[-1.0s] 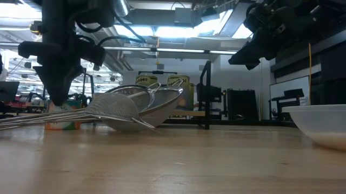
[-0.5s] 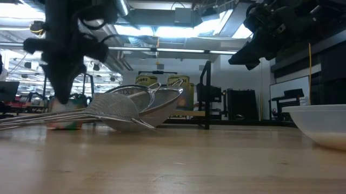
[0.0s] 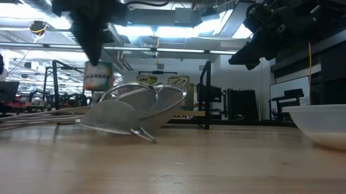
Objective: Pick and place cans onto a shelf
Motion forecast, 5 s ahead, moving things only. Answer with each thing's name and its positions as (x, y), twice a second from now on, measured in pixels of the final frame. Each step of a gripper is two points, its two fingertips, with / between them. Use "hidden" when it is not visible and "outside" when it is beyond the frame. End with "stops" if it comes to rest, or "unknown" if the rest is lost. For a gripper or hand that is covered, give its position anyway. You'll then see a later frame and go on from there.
orange and teal mango can: (98, 76) (92, 91) (90, 98) stops
small metal mesh strainer: (103, 117) (104, 115) (105, 114) (105, 115) (105, 115) (105, 113) (105, 113) (105, 111) stops
robot's left gripper: (95, 66)/(95, 66) (94, 73)/(94, 73) (90, 92)/(90, 92) (91, 92)/(89, 92) (100, 76)/(99, 76) (95, 30)/(93, 28) (98, 39)/(96, 36) (100, 51)/(97, 49) (94, 49)/(91, 47) (90, 51)/(87, 50) (90, 55)/(87, 53)
robot's right gripper: (229, 62)/(227, 66) (229, 62)/(227, 66) (229, 62)/(227, 66) (229, 62)/(227, 66) (229, 63)/(227, 66) (229, 63)/(227, 66) (229, 63)/(227, 66) (235, 38)/(230, 44) outside outside outside/(289, 4)

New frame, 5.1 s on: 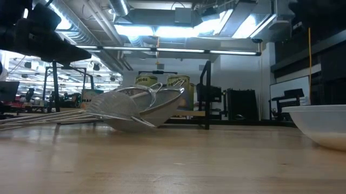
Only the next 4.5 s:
robot's right gripper: (296, 3)/(288, 9) (283, 24)/(276, 29) (273, 43)/(268, 47) (273, 50)/(268, 54) stops

